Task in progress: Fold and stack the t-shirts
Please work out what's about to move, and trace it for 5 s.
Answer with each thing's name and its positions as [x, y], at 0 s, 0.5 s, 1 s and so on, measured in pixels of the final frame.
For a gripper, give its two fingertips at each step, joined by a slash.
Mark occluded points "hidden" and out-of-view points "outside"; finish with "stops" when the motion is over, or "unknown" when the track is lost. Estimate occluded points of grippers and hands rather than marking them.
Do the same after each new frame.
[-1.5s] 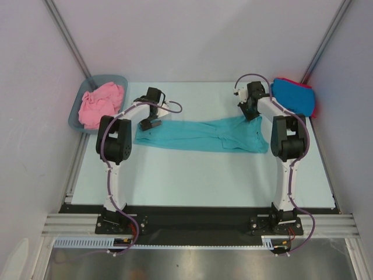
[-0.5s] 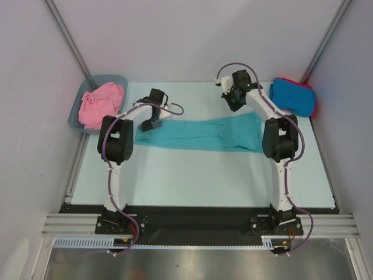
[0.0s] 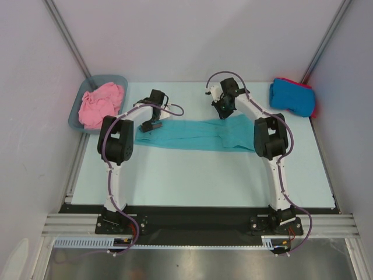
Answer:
robot's right gripper: [221, 118]/[221, 118] [217, 119]/[217, 119] [211, 118]/[211, 118] [213, 122]/[213, 122] [213, 124]/[213, 124] [214, 117]/[214, 117] [215, 115]/[218, 113] [230, 111]/[235, 107] [251, 122]/[251, 122] [251, 126]/[251, 126] [254, 128]/[254, 128]

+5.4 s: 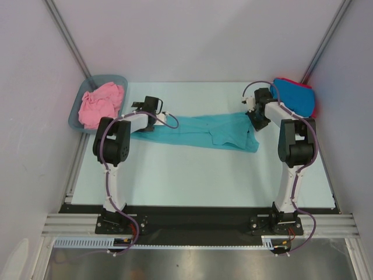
teal t-shirt: [200, 131] [199, 131] [199, 131] [199, 131] [199, 131] [198, 131] [198, 131] [202, 129] [207, 123] [210, 116] [211, 115]
robot's left gripper: [132, 108]/[133, 125] [132, 107]/[134, 125] [130, 98]/[134, 116] [130, 98]/[133, 116] [129, 98]/[134, 116] [129, 98]/[133, 116] [127, 96]/[132, 114] [124, 95]/[129, 113] [124, 93]/[129, 112] stops
robot's right gripper: [258, 130]/[258, 130] [255, 131]/[259, 130] [252, 136]/[256, 131] [244, 149]/[248, 138] [242, 152]/[244, 141] [238, 154]/[239, 144] [237, 146]/[237, 146] [245, 141]/[245, 140] [254, 120]/[254, 119] [249, 105]/[249, 95] [243, 133]/[242, 117]

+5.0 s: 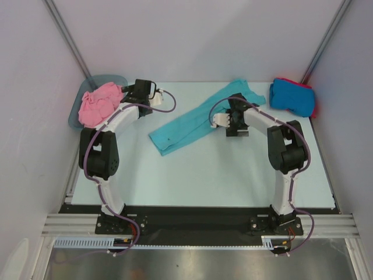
teal t-shirt: [211, 115] [211, 115] [211, 115] [211, 115] [218, 115] [226, 121] [234, 130] [237, 133] stops
robot's left gripper: [123, 92]/[129, 110] [115, 89]/[124, 106] [87, 100]/[104, 112] [87, 102]/[105, 113] [87, 100]/[105, 111] [94, 79]/[111, 92] [163, 89]/[173, 104] [190, 112]/[201, 118] [203, 119]/[211, 115] [212, 112]/[220, 109] [222, 113]/[229, 111]
robot's right gripper: [243, 133]/[242, 118] [199, 152]/[196, 138] [179, 164]/[174, 151] [164, 149]/[162, 143] [174, 154]/[174, 153] [215, 171]/[215, 170] [244, 183]/[244, 183] [253, 182]/[253, 182] [254, 181]/[255, 180] [250, 174]/[252, 165] [250, 134]/[256, 126]

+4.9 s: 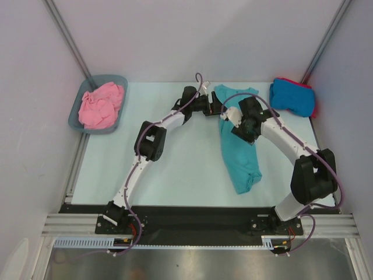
teal t-shirt: [238, 134] [238, 134] [238, 134] [236, 134] [227, 131] [216, 127] [208, 124] [203, 122] [200, 122] stops
robot's left gripper: [221, 113]/[229, 111] [217, 113]/[225, 112] [216, 113]/[226, 114] [224, 117]/[224, 117] [209, 115]/[209, 115] [189, 108]/[189, 108] [182, 109]/[182, 109] [163, 105]/[172, 105] [154, 87]/[170, 88] [134, 78]/[151, 80] [131, 77]/[148, 79]
robot's right gripper: [249, 141]/[255, 133] [251, 133]/[258, 125] [251, 134]/[258, 125] [248, 132]/[255, 123] [246, 130]/[253, 120] [244, 128]/[251, 118] [244, 128]/[251, 118] [242, 132]/[249, 120] [235, 154]/[236, 141] [222, 164]/[219, 152] [218, 165]/[215, 155]

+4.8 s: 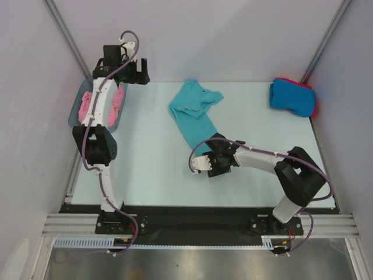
teal t-shirt: [198, 121] [197, 121] [195, 120] [193, 122] [190, 129] [190, 133] [190, 135] [190, 135] [190, 132] stops
robot's left gripper: [132, 78]/[149, 80] [127, 73]/[145, 75] [126, 74]/[145, 77] [125, 70]/[144, 73] stops
robot's right gripper: [221, 169]/[217, 158] [214, 156]/[214, 156] [204, 158]/[204, 158] [189, 160]/[189, 160] [182, 172]/[182, 172] [178, 170]/[178, 170] [190, 154]/[190, 154] [192, 146]/[192, 146] [192, 132]/[192, 132] [191, 132]/[191, 132] [190, 131]/[191, 120]

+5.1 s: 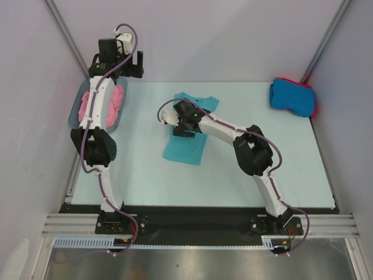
teal t-shirt: [190, 129] [190, 129] [190, 129] [190, 129] [190, 129] [190, 129] [190, 128] [189, 131] [184, 137] stops
robot's left gripper: [124, 68]/[142, 71] [123, 68]/[142, 71] [117, 67]/[137, 70] [114, 67]/[133, 70] [113, 67]/[132, 70] [112, 67]/[131, 70] [110, 65]/[130, 68] stops
robot's right gripper: [190, 132]/[192, 115] [184, 129]/[187, 113] [185, 164]/[185, 150] [184, 173]/[184, 160] [181, 168]/[182, 155] [182, 160]/[183, 147] [185, 155]/[185, 155] [182, 151]/[182, 151] [180, 153]/[180, 153] [192, 143]/[192, 143] [191, 135]/[191, 135]

